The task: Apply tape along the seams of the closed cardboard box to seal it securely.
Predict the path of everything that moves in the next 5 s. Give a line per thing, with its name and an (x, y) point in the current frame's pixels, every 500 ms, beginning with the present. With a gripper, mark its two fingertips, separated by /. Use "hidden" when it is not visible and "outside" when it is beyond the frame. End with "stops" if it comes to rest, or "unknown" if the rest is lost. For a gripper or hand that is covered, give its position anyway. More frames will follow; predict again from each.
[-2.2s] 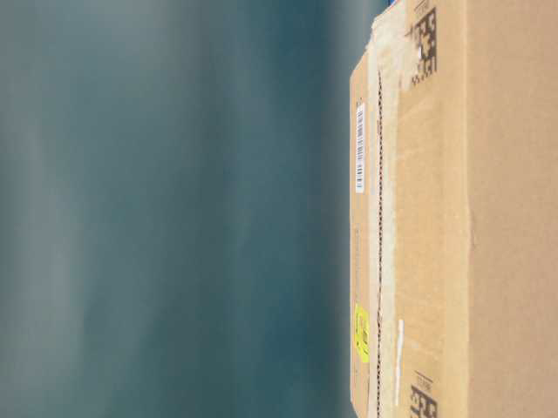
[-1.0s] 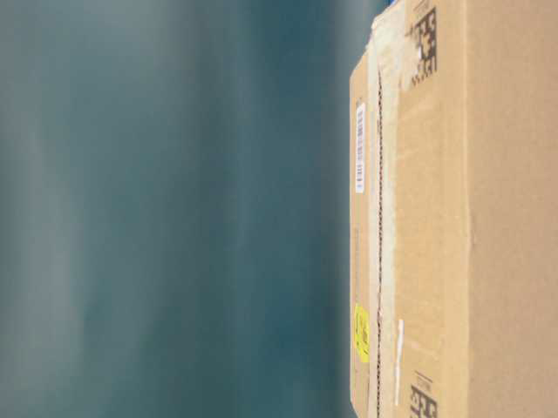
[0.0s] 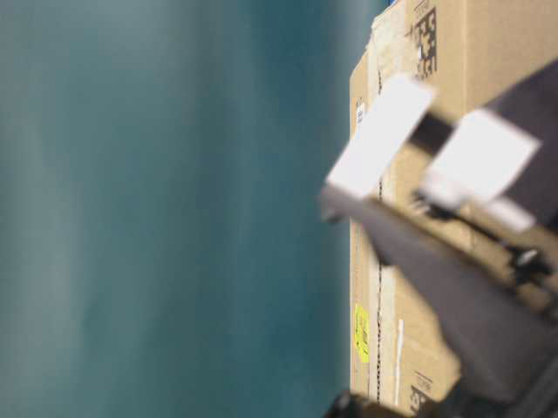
strip of brown packing tape: hidden hidden hidden hidden (363, 53) (305, 119) (382, 192) (381, 224) stops
left gripper: outside outside outside outside (317, 89)/(328, 118) (266, 160)/(276, 172) (356, 233)/(361, 248) (372, 262)/(373, 278) stops
right gripper: outside outside outside outside outside outside outside outside outside (236, 220)/(251, 216) (348, 236)/(363, 234)

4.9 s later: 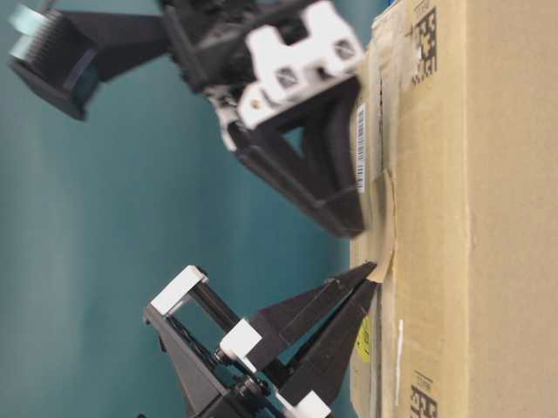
strip of brown packing tape: (382, 226) (382, 228) (380, 232) (378, 237) (377, 247) (377, 253) stops
left gripper: (374, 264)/(375, 280) (375, 266)/(376, 281) (349, 242)/(380, 283) (329, 224)/(383, 286) (338, 228)/(383, 297) (341, 233)/(382, 303) (345, 241)/(384, 310) (328, 253)/(367, 322) (262, 252)/(316, 306) (276, 242)/(312, 265) (347, 242)/(358, 251)
right gripper: (344, 235)/(358, 233) (367, 240)/(383, 240) (366, 240)/(382, 241) (365, 240)/(381, 241) (365, 239)/(381, 240) (366, 239)/(381, 240) (367, 238)/(383, 239) (366, 237)/(382, 238) (292, 218)/(306, 217) (283, 231)/(294, 228) (340, 257)/(352, 255)

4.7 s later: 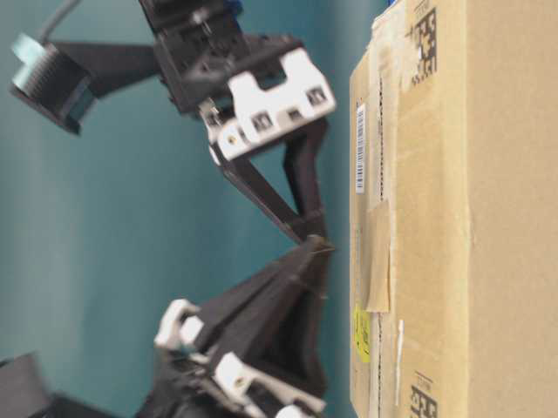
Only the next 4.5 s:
left gripper: (316, 239)/(330, 247) (370, 245)/(380, 254) (373, 274)/(385, 280) (319, 243)/(334, 251) (365, 221)/(379, 231) (386, 239)/(400, 248) (380, 293)/(395, 299) (319, 275)/(340, 283) (164, 406)/(179, 411) outside
right gripper: (317, 251)/(329, 249) (357, 262)/(369, 260) (371, 249)/(383, 247) (325, 221)/(336, 218) (344, 249)/(357, 247) (372, 258)/(384, 257) (385, 225)/(397, 220) (321, 181)/(334, 178) (159, 42)/(172, 40) outside

